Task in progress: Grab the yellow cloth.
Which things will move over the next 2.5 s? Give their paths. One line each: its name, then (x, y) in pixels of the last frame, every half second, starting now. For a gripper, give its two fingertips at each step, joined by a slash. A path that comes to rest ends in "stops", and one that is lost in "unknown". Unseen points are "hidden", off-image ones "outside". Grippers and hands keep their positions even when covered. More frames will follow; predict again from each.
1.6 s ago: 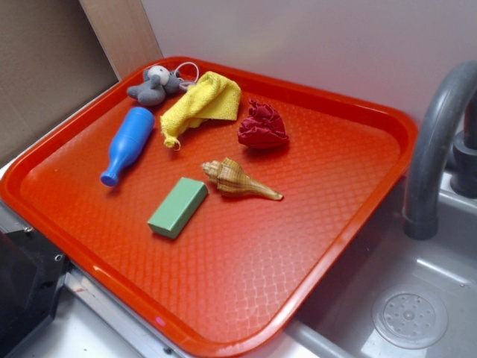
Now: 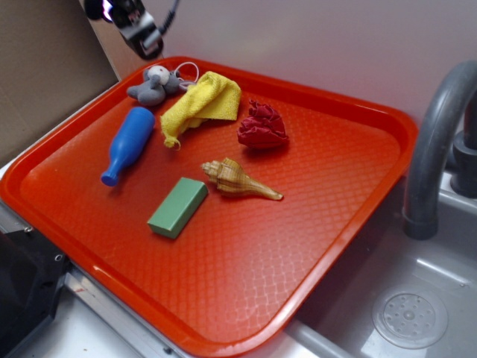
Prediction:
yellow cloth: (202, 104) (202, 104) (202, 107) (195, 103) (156, 60) (125, 36)
robot's right gripper: (128, 14)/(158, 42) (175, 51)/(188, 86) (207, 100)/(216, 128) (213, 117)/(218, 132) (165, 29)/(177, 36) outside/(140, 1)

